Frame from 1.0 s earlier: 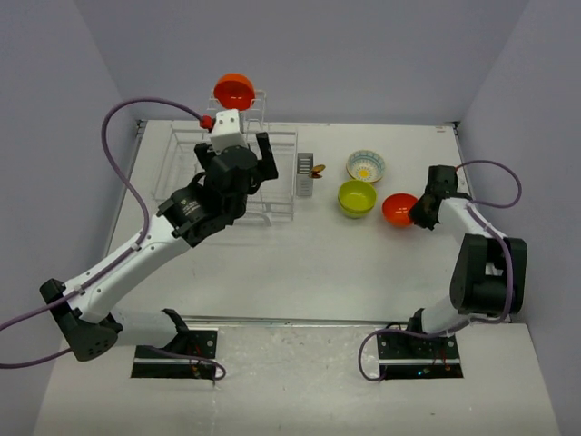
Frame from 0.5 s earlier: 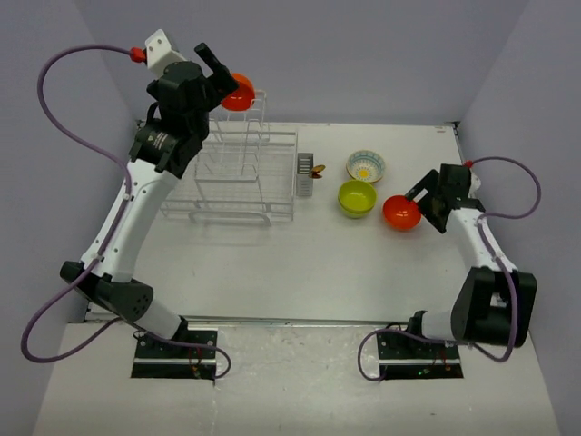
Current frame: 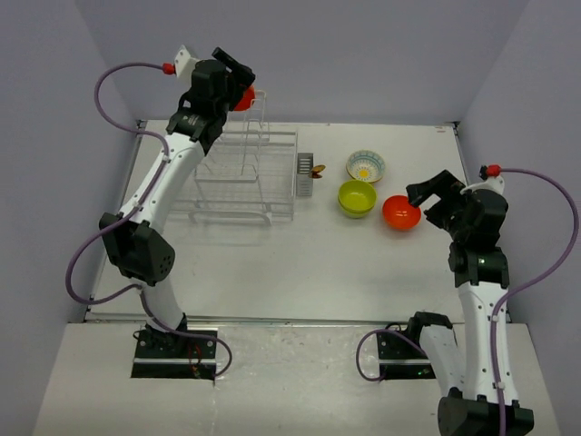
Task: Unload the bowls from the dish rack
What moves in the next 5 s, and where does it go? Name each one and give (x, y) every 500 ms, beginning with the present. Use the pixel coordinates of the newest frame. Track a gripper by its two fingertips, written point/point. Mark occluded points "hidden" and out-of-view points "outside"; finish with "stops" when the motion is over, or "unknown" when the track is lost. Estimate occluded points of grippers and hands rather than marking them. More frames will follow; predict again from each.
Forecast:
orange bowl: (234, 92) (233, 92) (231, 91) (231, 89) (281, 75) (337, 202) (329, 264) (329, 257) (368, 225) (407, 202) (403, 207)
robot's left gripper: (228, 97)/(248, 70) (235, 94)/(247, 74) (237, 75)/(238, 74) (240, 78)/(240, 78) (279, 62)/(279, 62) (336, 233)/(336, 233) (319, 293)/(319, 293) (321, 289)/(321, 289) (303, 230)/(316, 264) (216, 212)/(255, 215) (190, 221)/(229, 216)
robot's right gripper: (410, 186)/(434, 203) (400, 195)/(424, 208) (398, 196)/(422, 207) (397, 197)/(422, 207) (396, 195)/(420, 206) (398, 183)/(422, 193) (339, 238)/(365, 236) (340, 269)/(344, 268) (378, 227)/(379, 227) (421, 218)/(421, 218) (413, 211)/(421, 217)

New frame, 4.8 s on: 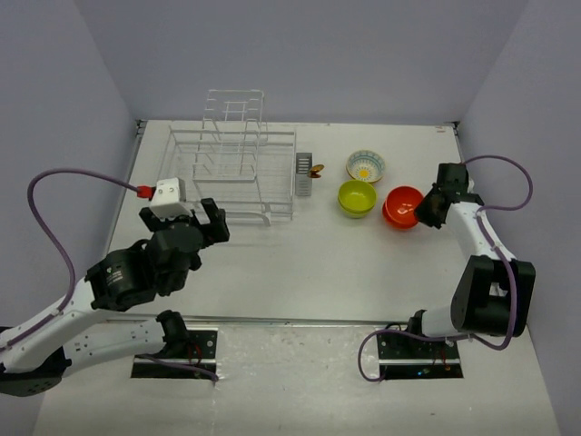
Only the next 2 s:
robot's left gripper: (184, 215)/(223, 210) (187, 217)/(224, 209) (148, 222)/(184, 206) (151, 229)/(187, 218) (144, 231)/(179, 218)
robot's right gripper: (418, 217)/(420, 218) (410, 200)/(428, 214) (418, 202)/(453, 213) (418, 219)/(454, 228) (414, 217)/(449, 225)

